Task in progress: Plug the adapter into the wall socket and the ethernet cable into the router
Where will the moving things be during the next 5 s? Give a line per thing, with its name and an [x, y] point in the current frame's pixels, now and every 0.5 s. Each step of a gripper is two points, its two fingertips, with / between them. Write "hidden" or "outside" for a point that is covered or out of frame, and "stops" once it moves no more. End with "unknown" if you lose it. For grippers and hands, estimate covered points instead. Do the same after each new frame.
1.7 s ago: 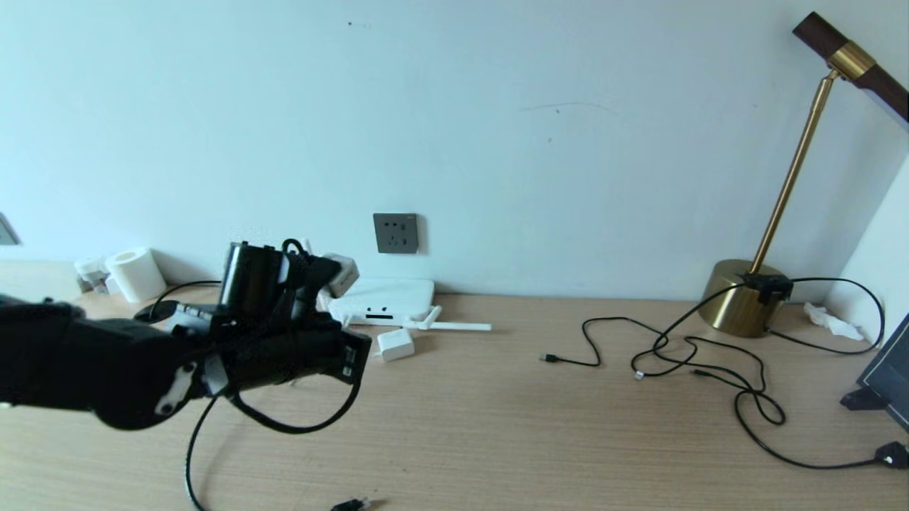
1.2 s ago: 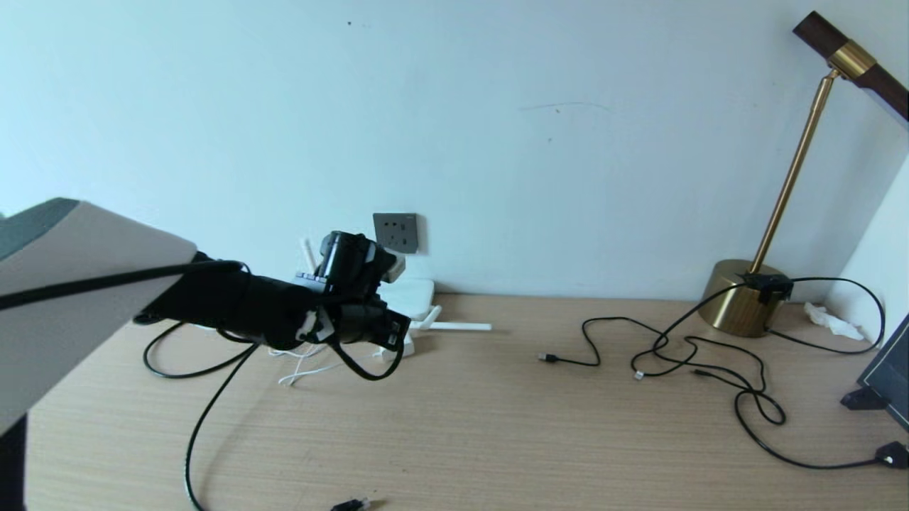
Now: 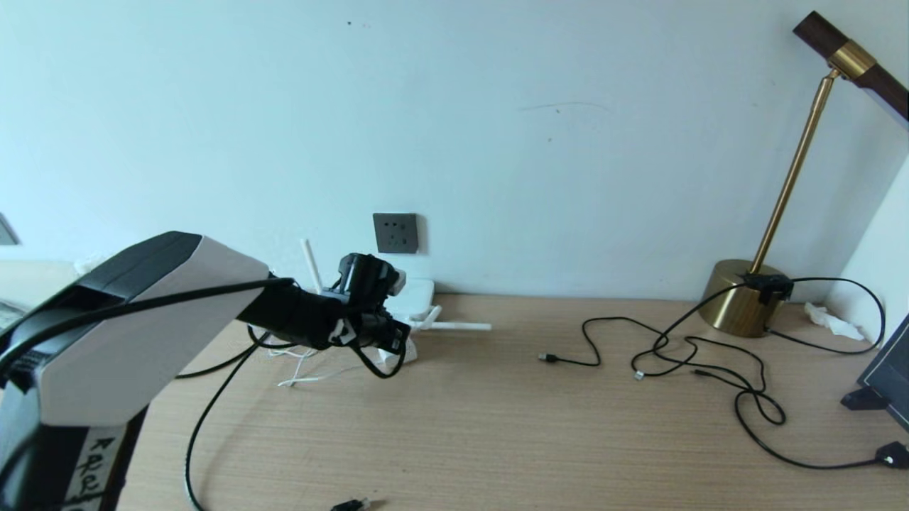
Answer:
white power adapter: [398, 351] [404, 368] [405, 369] [405, 369] [405, 369] [405, 369] hidden [406, 369] [411, 368] [409, 365] [402, 356]
black robot gripper: [405, 348]/[368, 324] [398, 374]/[358, 344] [410, 366]/[367, 339] [422, 354]/[377, 333] [430, 362]/[381, 345] [431, 354]/[370, 347] [437, 361]/[369, 354] [437, 368]/[377, 361] [432, 368]/[393, 363] [430, 365]/[392, 361] [413, 355]/[378, 349]

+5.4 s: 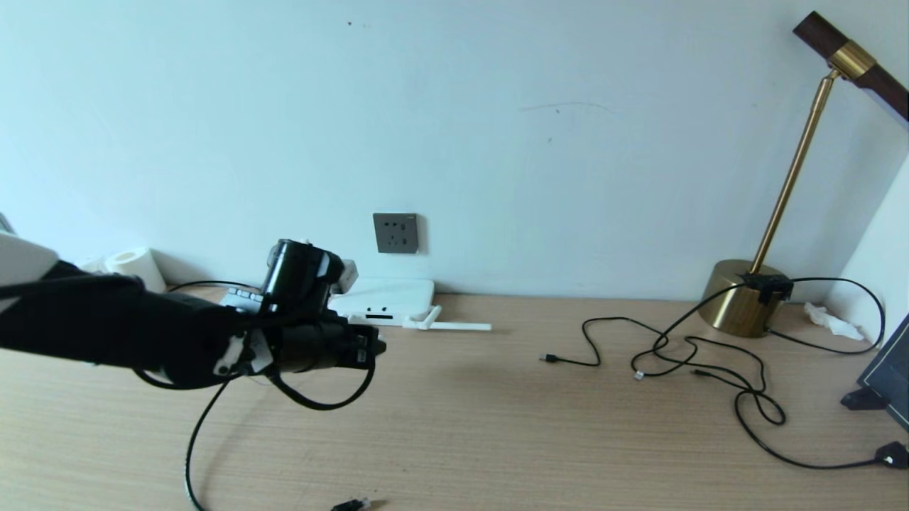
white power adapter: hidden hidden [310, 412] [310, 421] [310, 433] [312, 441] [322, 441] [328, 441] [334, 445] stops
black robot gripper: [385, 346]/[358, 336] [362, 381]/[327, 368] [340, 416]/[297, 399] [337, 429]/[293, 412] [338, 440]/[293, 423] [340, 448]/[295, 432] [348, 445]/[304, 434] [354, 442]/[308, 434] [362, 440]/[304, 439] [375, 374]/[319, 373] [373, 314]/[349, 292]

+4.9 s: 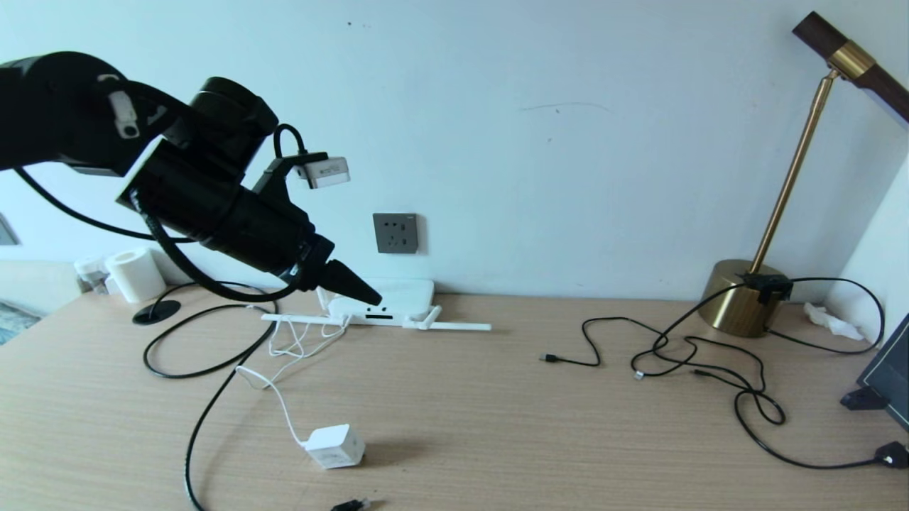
black robot gripper: [379, 302]/[351, 290] [335, 386]/[338, 313] [313, 444]/[335, 361] [324, 466]/[351, 389] [324, 482]/[354, 405] [323, 497]/[357, 420] [331, 495]/[363, 420] [333, 496]/[366, 421] [331, 497]/[364, 423] [330, 499]/[362, 428] [332, 494]/[359, 434]

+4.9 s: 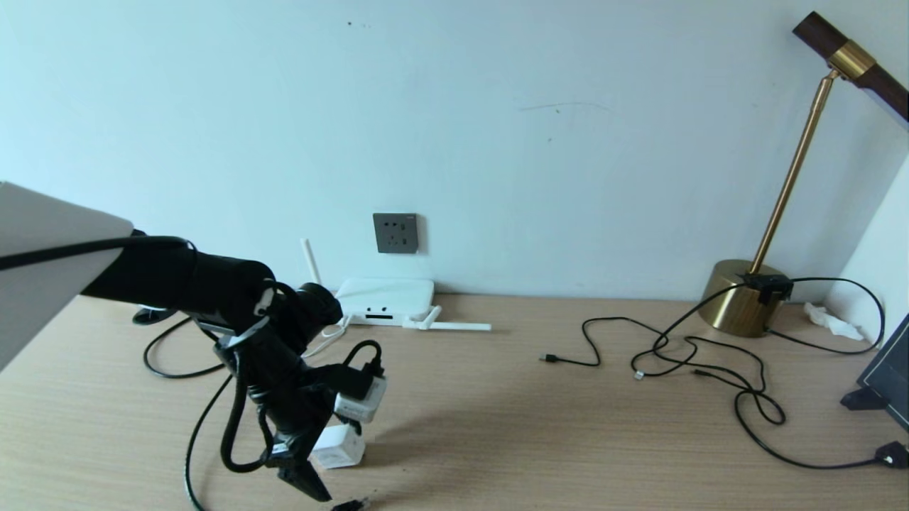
white power adapter: [335, 446] [335, 452] [321, 434] [304, 410] [297, 379] [317, 349] [376, 318] [375, 295] [373, 271] [373, 258] [374, 260]
black robot gripper: [330, 500]/[361, 431] [338, 480]/[355, 442] [332, 450]/[341, 424] [324, 418]/[326, 399] [318, 376]/[315, 365] [339, 337]/[331, 329] [396, 307]/[374, 301] [393, 286]/[369, 281] [389, 265]/[365, 262] [387, 253]/[363, 250] [389, 256]/[365, 253]

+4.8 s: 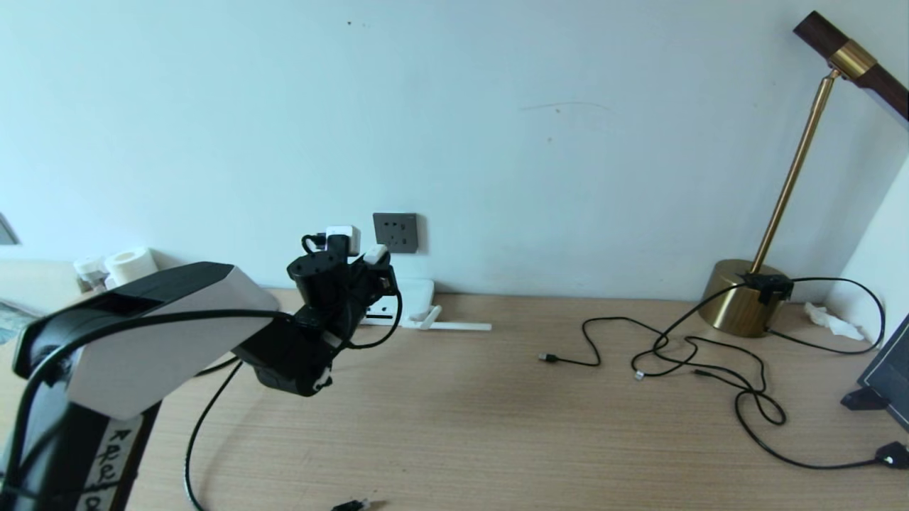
white power adapter: [375, 261] [374, 259] [374, 254] [375, 248] [379, 246] stops
black robot gripper: [389, 257]/[365, 254] [388, 254]/[364, 251] [389, 250]/[365, 247] [390, 244]/[366, 241] [393, 241]/[369, 238] stops

